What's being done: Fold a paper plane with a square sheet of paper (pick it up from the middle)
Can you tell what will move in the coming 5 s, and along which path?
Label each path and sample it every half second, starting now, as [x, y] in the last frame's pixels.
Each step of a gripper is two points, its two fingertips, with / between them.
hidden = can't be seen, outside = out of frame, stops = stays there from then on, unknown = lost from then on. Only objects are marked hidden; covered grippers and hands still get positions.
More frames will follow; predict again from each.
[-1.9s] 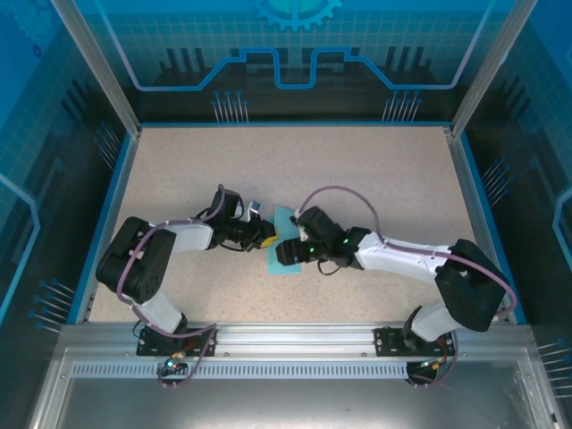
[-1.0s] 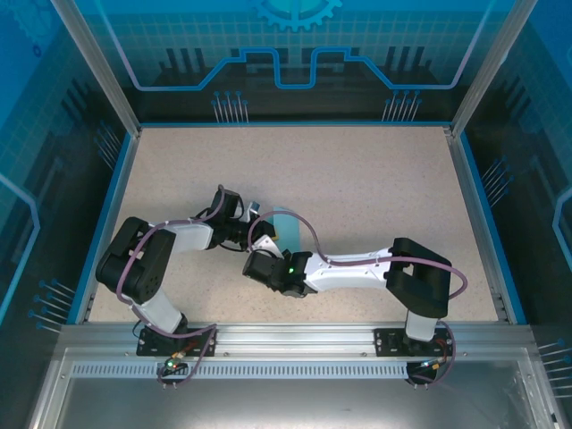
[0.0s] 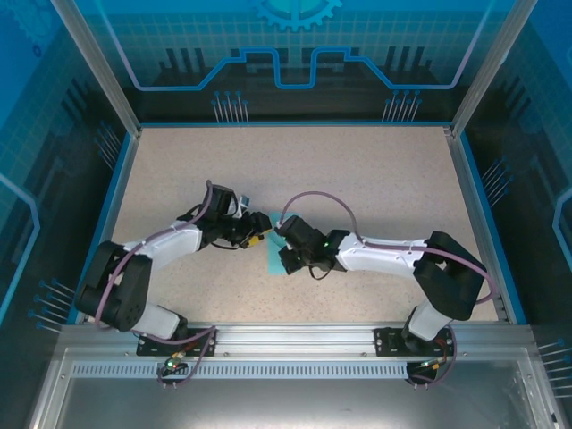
robot's left gripper: [263, 237]/[272, 229] [263, 240]/[272, 234] [270, 245]/[278, 240] [273, 246]/[281, 241] [274, 246]/[282, 241] [276, 245]/[282, 241] [279, 244]/[279, 244] [282, 244]/[282, 244] [284, 247]/[285, 247] [284, 250]/[284, 250] [282, 252]/[282, 252]
robot's right gripper: [285, 256]/[286, 255] [294, 252]/[295, 251] [294, 248]/[295, 248] [294, 247]/[295, 246] [296, 248]/[297, 247] [296, 247]/[298, 246] [296, 247]/[298, 246] [296, 247]/[298, 246] [297, 247]/[299, 246] [296, 247]/[298, 246] [297, 242]/[305, 239]

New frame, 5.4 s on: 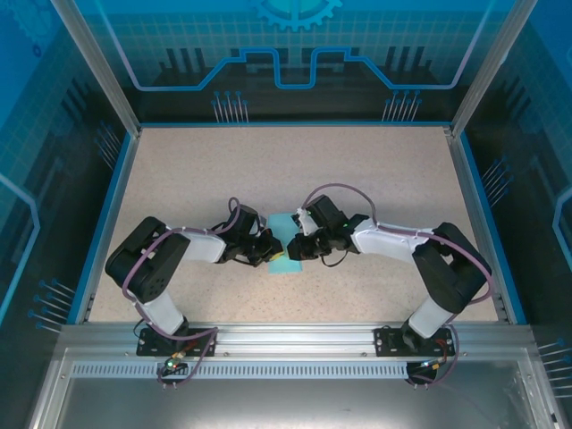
robot's right gripper: [289, 255]/[290, 255] [288, 263]/[290, 263] [294, 268]/[296, 268] [294, 266]/[296, 266] [294, 267]/[296, 267] [298, 270]/[301, 270] [298, 266]/[301, 266] [289, 263]/[293, 264] [291, 260]/[294, 261] [291, 263]/[294, 264] [293, 265]/[295, 265]

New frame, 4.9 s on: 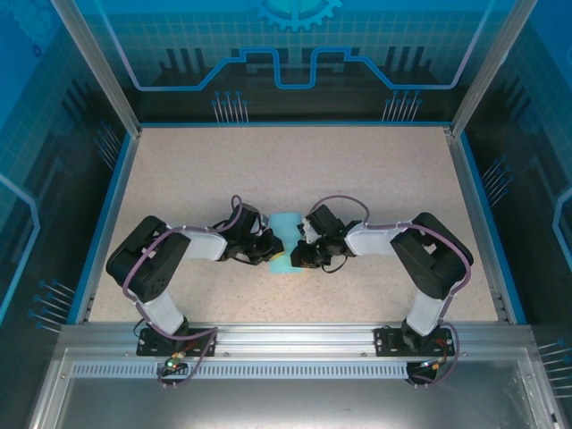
robot's left gripper: [283, 252]/[284, 251] [287, 246]/[289, 245] [284, 248]/[284, 248] [277, 243]/[278, 243] [265, 235]/[267, 235] [277, 240]/[278, 239] [277, 249]/[278, 248] stops
robot's right gripper: [293, 265]/[295, 265] [293, 265]/[295, 265] [294, 265]/[295, 265] [295, 265]/[295, 265] [294, 265]/[295, 265] [294, 265]/[295, 265] [295, 266]/[298, 266] [281, 255]/[283, 255] [285, 261]/[287, 261] [299, 270]/[301, 270] [301, 256]/[309, 258]

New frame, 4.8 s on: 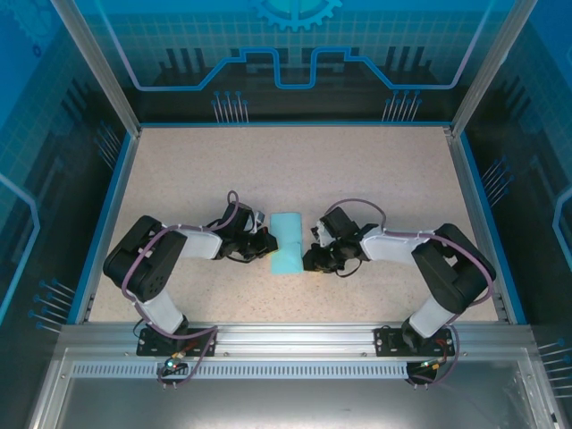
light blue paper: [286, 243] [285, 243] [285, 242] [284, 241] [312, 232] [332, 233] [316, 243] [315, 242] [315, 243] stops
robot's left gripper: [277, 249]/[278, 248] [276, 250]/[277, 249] [276, 249]/[278, 249] [273, 235]/[278, 232] [238, 229]/[247, 224] [216, 236]/[227, 229] [225, 239]/[236, 232] [292, 219]/[297, 216] [305, 223]/[309, 220] [300, 226]/[304, 223] [300, 223]/[305, 221]
robot's right gripper: [304, 268]/[309, 269] [296, 253]/[305, 255] [293, 254]/[301, 255] [294, 253]/[296, 254] [319, 228]/[320, 228] [321, 244]/[326, 241] [296, 247]/[306, 246] [302, 252]/[304, 252] [298, 260]/[301, 261] [295, 265]/[297, 266] [320, 252]/[329, 255]

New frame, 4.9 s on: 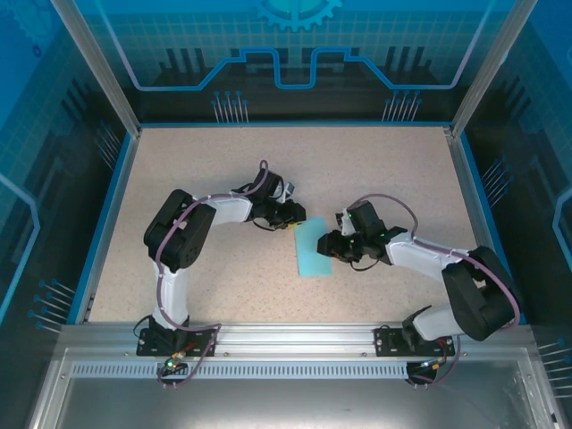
robot's left gripper: [300, 223]/[305, 220] [300, 222]/[306, 220] [304, 241]/[310, 239] [298, 249]/[303, 247] [296, 250]/[301, 248] [296, 250]/[301, 248] [296, 250]/[301, 249] [293, 251]/[301, 249] [306, 267]/[321, 276] [311, 266]/[326, 281] [314, 266]/[318, 270]
robot's right gripper: [317, 250]/[325, 253] [322, 259]/[331, 262] [325, 255]/[336, 259] [322, 256]/[333, 261] [321, 258]/[333, 263] [320, 256]/[329, 260] [317, 251]/[326, 256] [319, 251]/[321, 252] stops

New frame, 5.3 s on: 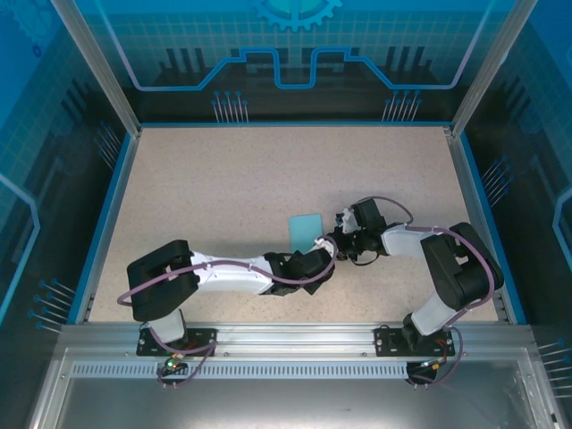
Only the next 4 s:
robot's left gripper: [315, 267]/[315, 267] [305, 263]/[305, 263] [305, 262]/[305, 263] [301, 258]/[301, 258] [293, 251]/[293, 251] stops
robot's right gripper: [318, 250]/[321, 252] [324, 241]/[329, 245] [310, 227]/[312, 228] [308, 232]/[310, 232] stops

